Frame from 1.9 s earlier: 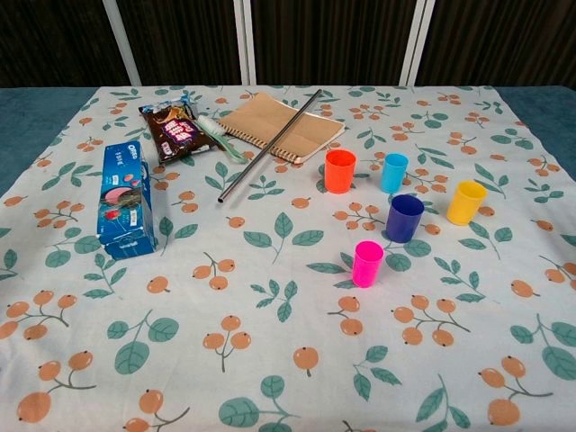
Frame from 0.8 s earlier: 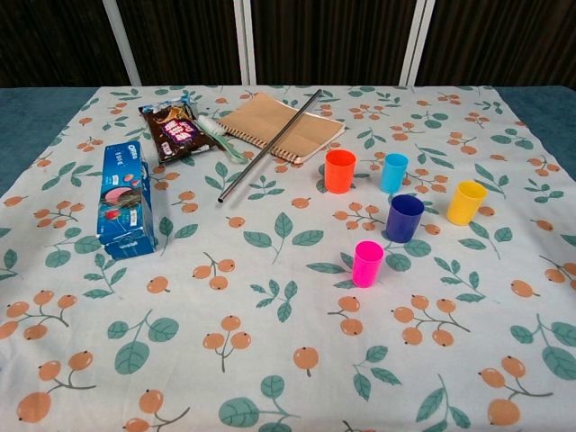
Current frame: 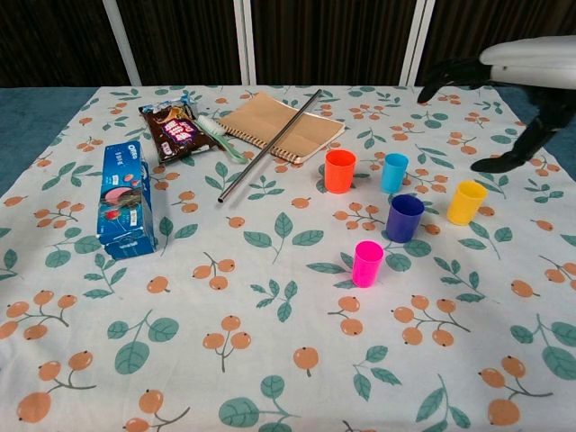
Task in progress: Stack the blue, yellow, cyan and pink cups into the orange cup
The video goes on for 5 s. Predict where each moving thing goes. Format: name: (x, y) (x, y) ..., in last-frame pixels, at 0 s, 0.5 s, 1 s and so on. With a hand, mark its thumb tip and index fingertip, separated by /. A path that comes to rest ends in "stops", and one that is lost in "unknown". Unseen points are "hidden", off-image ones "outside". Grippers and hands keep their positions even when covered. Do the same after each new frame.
dark blue cup: (404, 219) (404, 219) (404, 219) (404, 219) (404, 219) (402, 210) (389, 173) (364, 140) (346, 139) (341, 147) (337, 165)
right robot hand: (473, 167)/(420, 101) (400, 212)/(362, 171) (414, 222)/(383, 191) (413, 222)/(386, 196) (415, 223)/(393, 199) (412, 214)/(392, 190) (399, 176)/(380, 153) (372, 142)/(356, 119) (352, 141)/(338, 118) (348, 149)/(333, 126) (352, 158)/(329, 125)

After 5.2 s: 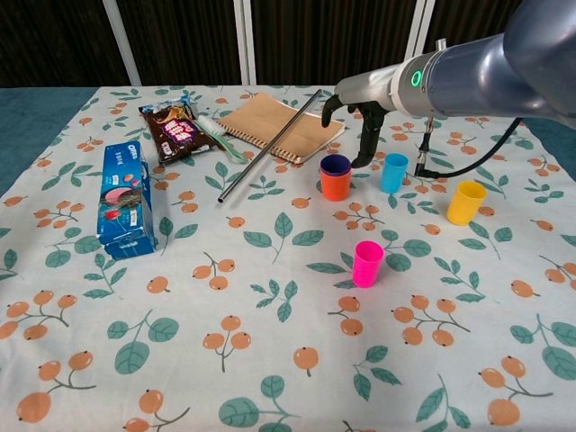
yellow cup: (466, 203) (466, 203) (466, 203) (466, 203) (466, 203) (466, 203) (464, 202) (462, 190) (449, 145) (391, 112) (353, 121)
right robot hand: (354, 164)/(325, 125) (383, 163)/(345, 115) (466, 201)/(425, 158) (477, 210)/(444, 172) (481, 213)/(456, 182) (481, 212)/(461, 185) (478, 210)/(462, 184) (474, 197)/(459, 170) (460, 151)/(446, 123) (400, 116)/(388, 88) (362, 124)/(351, 98)

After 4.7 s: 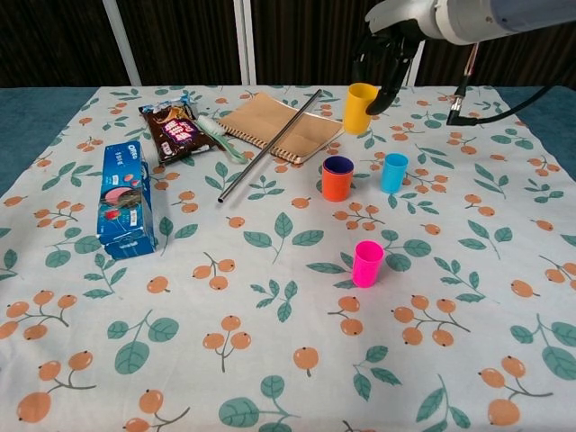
yellow cup: (360, 108) (348, 130) (349, 143) (344, 147) (337, 175) stops
right robot hand: (369, 111)/(357, 84) (357, 132)/(347, 107) (358, 146)/(348, 121) (353, 149)/(344, 125) (355, 156)/(330, 112) (390, 150)/(370, 122) (394, 164)/(380, 143) (392, 171)/(380, 152) (390, 171)/(383, 158) stops

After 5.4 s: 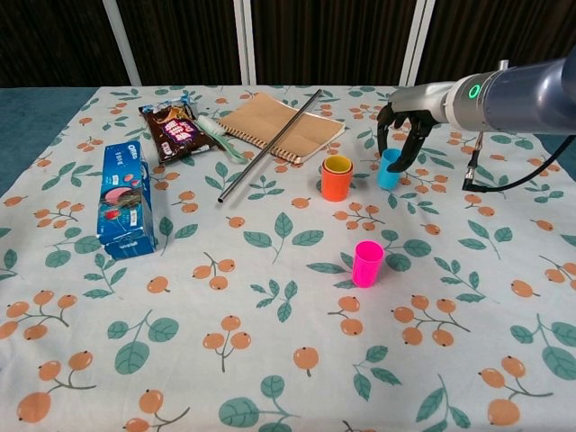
cyan cup: (391, 169) (373, 138) (344, 140) (345, 151) (337, 175) stops
pink cup: (367, 264) (367, 264) (367, 264) (367, 264) (367, 264) (367, 264) (367, 264) (367, 264) (367, 264) (368, 264) (365, 248)
right robot hand: (390, 168)/(383, 154) (373, 138)/(364, 122) (344, 140)/(336, 125) (345, 151)/(337, 136) (353, 165)/(322, 112) (392, 201)/(348, 158) (389, 266)/(349, 224) (373, 270)/(345, 239) (373, 270)/(352, 245) (375, 272)/(356, 248) (374, 256)/(354, 232)

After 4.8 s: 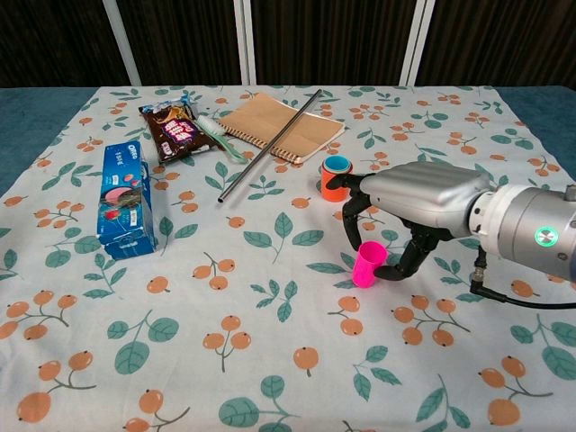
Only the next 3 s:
pink cup: (369, 264) (360, 225) (341, 163) (334, 136) (337, 144) (336, 166) (336, 173)
right robot hand: (377, 272)/(358, 248) (368, 232)/(348, 208) (347, 166)/(331, 144) (337, 136)/(325, 117) (340, 145)/(330, 127) (349, 165)/(326, 133) (381, 161)/(341, 96)

